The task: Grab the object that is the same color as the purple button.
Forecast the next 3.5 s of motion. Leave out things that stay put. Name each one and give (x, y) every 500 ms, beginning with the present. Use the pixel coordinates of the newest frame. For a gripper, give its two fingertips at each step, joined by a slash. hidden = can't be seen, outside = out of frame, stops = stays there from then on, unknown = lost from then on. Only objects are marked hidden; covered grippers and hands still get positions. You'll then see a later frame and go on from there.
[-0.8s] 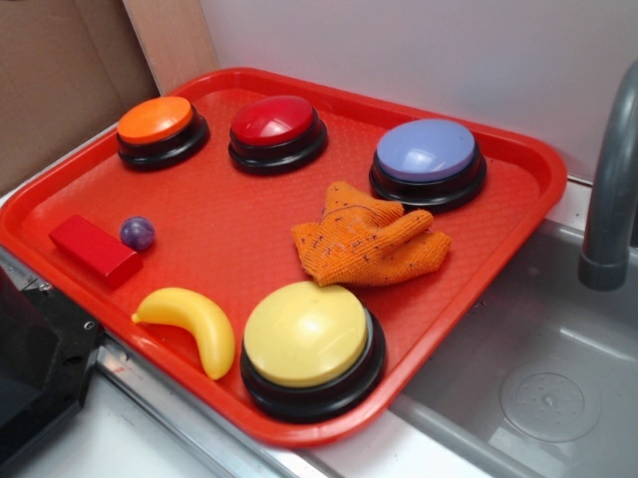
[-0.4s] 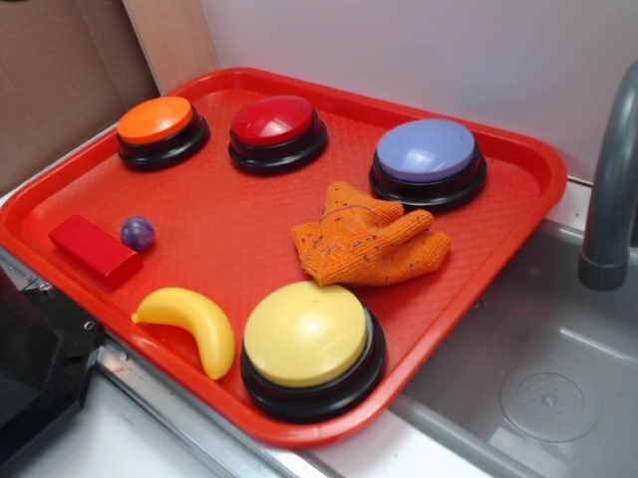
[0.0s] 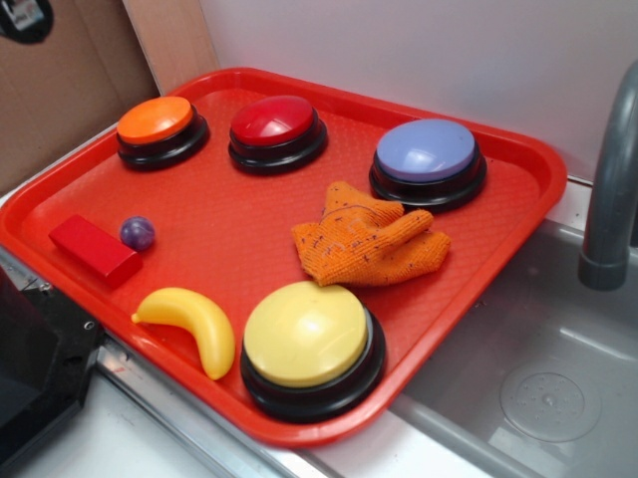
small purple ball: (138, 234) (138, 234) (138, 234) (138, 234) (136, 235) (129, 213) (132, 145) (148, 35)
robot's right gripper: outside/(43, 29) (60, 87)/(108, 117) (122, 158)/(171, 179) (137, 202)/(183, 226) (133, 225)/(175, 250) (134, 235)/(160, 250) (147, 157)/(177, 170) (153, 18)/(186, 23)

